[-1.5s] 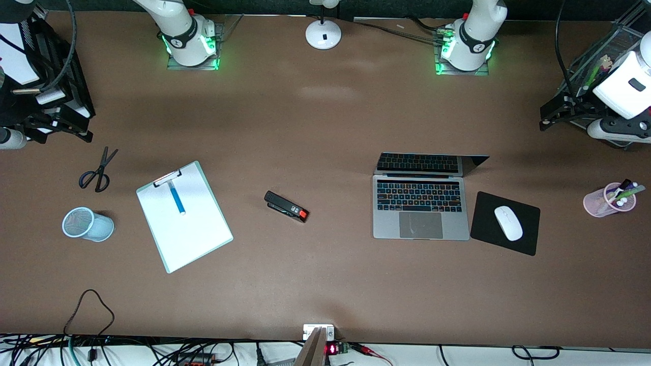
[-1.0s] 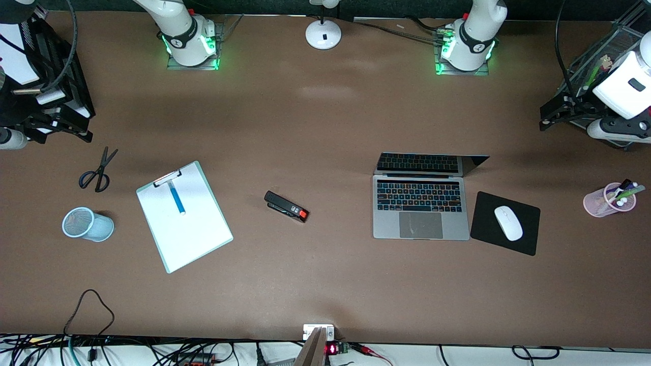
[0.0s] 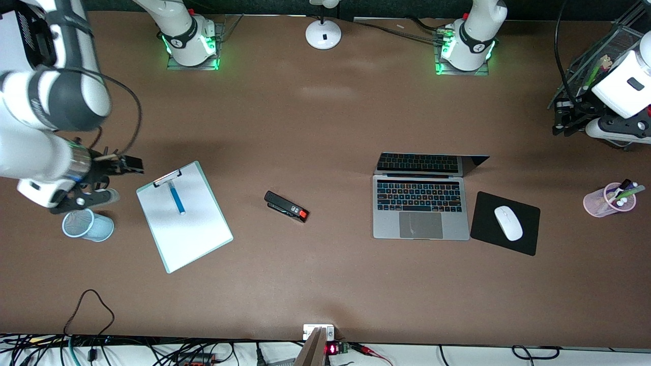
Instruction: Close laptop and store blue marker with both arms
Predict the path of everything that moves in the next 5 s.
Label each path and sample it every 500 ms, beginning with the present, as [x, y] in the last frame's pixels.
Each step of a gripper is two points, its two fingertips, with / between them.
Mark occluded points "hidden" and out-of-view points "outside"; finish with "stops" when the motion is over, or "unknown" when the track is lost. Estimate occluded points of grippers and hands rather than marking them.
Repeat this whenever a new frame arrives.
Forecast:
blue marker: [177, 198] [177, 198] [177, 198] [177, 198] [177, 198] [176, 199] [174, 201] [171, 203] [165, 204] [140, 204] [102, 207]
robot's left gripper: [552, 132]/[564, 133] [556, 133]/[556, 133] [522, 123]/[522, 123] [470, 133]/[470, 133] [445, 138]/[445, 138] [439, 146]/[439, 146] [431, 153]/[431, 153] [427, 163]/[427, 163] [426, 175]/[426, 175] [427, 192]/[427, 192] [432, 209]/[432, 209]
robot's right gripper: [106, 179]/[140, 171] [139, 198]/[168, 187] [154, 204]/[180, 192] [162, 207]/[181, 196] [168, 208]/[182, 199] [171, 207]/[180, 201] [172, 206]/[180, 201] [175, 205]/[179, 202] [163, 215]/[168, 212] [143, 209]/[148, 205] [104, 212]/[108, 206]

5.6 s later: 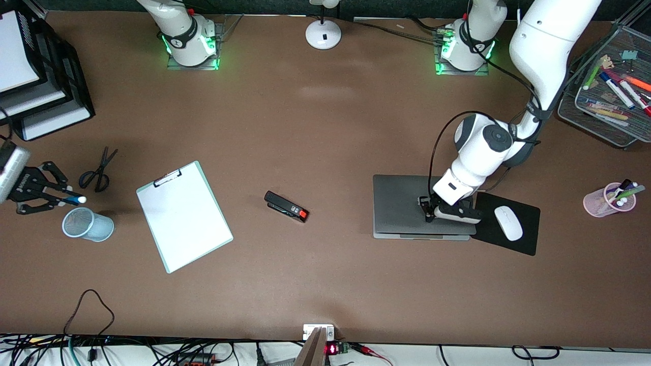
blue marker: [66, 197] [47, 199] [52, 207] [75, 214] [81, 217] [86, 220] stops
robot's left gripper: [426, 220]/[426, 220] [423, 228]/[423, 228] [422, 229]/[422, 230] [424, 234]/[424, 234] [429, 238]/[429, 238] [436, 233]/[436, 233] [450, 220]/[450, 220] [463, 204]/[464, 204] [464, 189]/[481, 191] [462, 181]/[499, 186] [482, 158]/[522, 164]
robot's right gripper: [78, 204]/[81, 198] [63, 206]/[67, 201] [65, 214]/[69, 209] [84, 220]/[87, 215] [81, 220]/[86, 214] [65, 230]/[83, 205] [67, 233]/[84, 202] [88, 231]/[104, 200] [84, 221]/[108, 194] [71, 195]/[102, 177] [81, 167]/[117, 160]

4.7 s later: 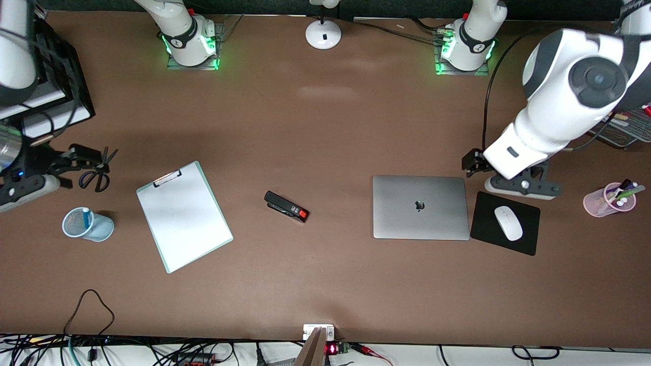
robot's left gripper: [468, 174]/[506, 179] [504, 147]/[545, 154] [536, 134]/[579, 139] [536, 127]/[577, 131] stops
robot's right gripper: [74, 182]/[108, 169] [81, 160]/[118, 156] [66, 153]/[105, 152] [56, 145]/[95, 148] [60, 131]/[99, 132] [62, 128]/[102, 129] [60, 128]/[100, 129] [59, 128]/[99, 129] [61, 127]/[101, 125] stops

